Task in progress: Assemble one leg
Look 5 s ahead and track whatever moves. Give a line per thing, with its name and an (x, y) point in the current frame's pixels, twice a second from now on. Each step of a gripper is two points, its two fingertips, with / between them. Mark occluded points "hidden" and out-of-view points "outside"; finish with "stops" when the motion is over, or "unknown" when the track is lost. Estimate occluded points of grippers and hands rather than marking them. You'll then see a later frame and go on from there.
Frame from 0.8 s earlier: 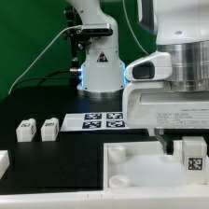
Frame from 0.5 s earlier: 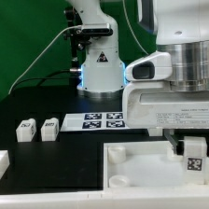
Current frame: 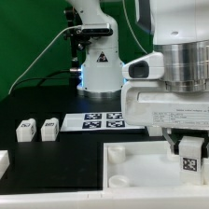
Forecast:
white table leg with marker tags: (191, 161) (191, 161) (186, 161) (187, 161) (187, 161) (186, 161) (186, 161) (176, 159) stops
white square tabletop: (155, 169) (155, 169) (150, 169) (150, 169) (150, 169) (150, 169) (150, 168) (142, 165) (144, 167) stops
gripper: (183, 155)/(203, 156) (185, 154)/(203, 158) (177, 154)/(196, 158) (164, 157)/(207, 155) (167, 159)/(202, 149) (173, 157)/(198, 152) (177, 155)/(198, 156) (169, 151)/(187, 157) (158, 148)/(194, 161) (157, 137)/(196, 148) (157, 137)/(195, 148)

